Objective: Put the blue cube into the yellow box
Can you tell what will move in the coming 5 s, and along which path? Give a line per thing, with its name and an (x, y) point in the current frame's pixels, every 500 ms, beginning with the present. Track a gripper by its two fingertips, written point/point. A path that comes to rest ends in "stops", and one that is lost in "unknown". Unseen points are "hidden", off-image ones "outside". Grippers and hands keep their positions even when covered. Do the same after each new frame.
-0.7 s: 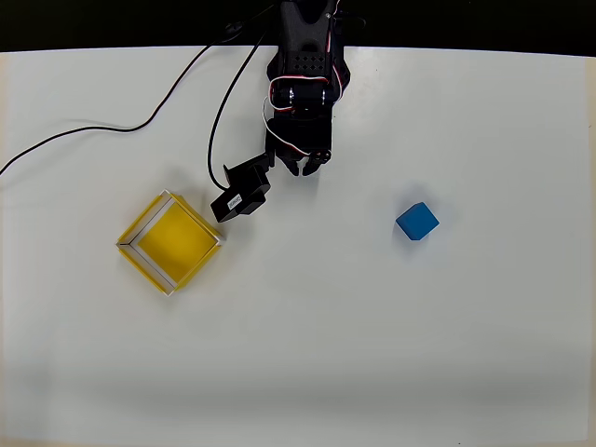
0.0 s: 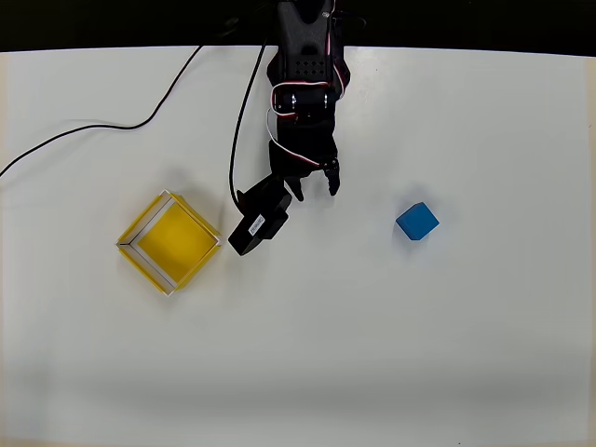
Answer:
blue cube: (417, 221) (417, 221) (417, 221) (417, 221) (415, 225) (413, 228) (387, 259) (291, 307) (186, 300) (172, 267) (179, 245)
gripper: (303, 203)/(328, 199) (361, 245)/(407, 228) (411, 240)/(456, 211) (390, 236)/(435, 213) (392, 232)/(430, 212) (405, 242)/(430, 227) (383, 264)/(404, 252) (266, 338)/(293, 340) (161, 300)/(184, 314) (158, 263)/(180, 279) (166, 244)/(186, 259)

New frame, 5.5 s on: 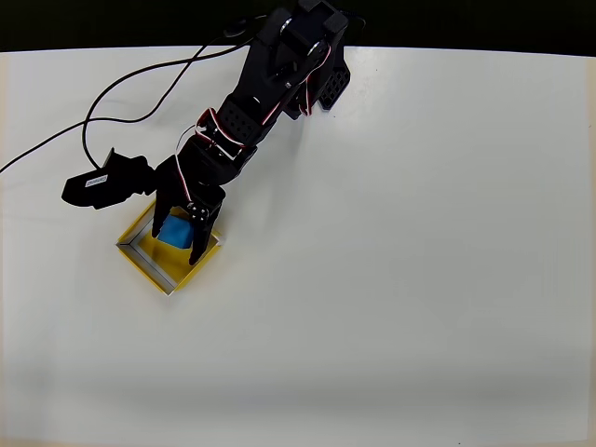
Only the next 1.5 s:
gripper: (156, 239)/(185, 263) (199, 268)/(208, 272) (297, 212)/(297, 212) (295, 172)/(295, 172)

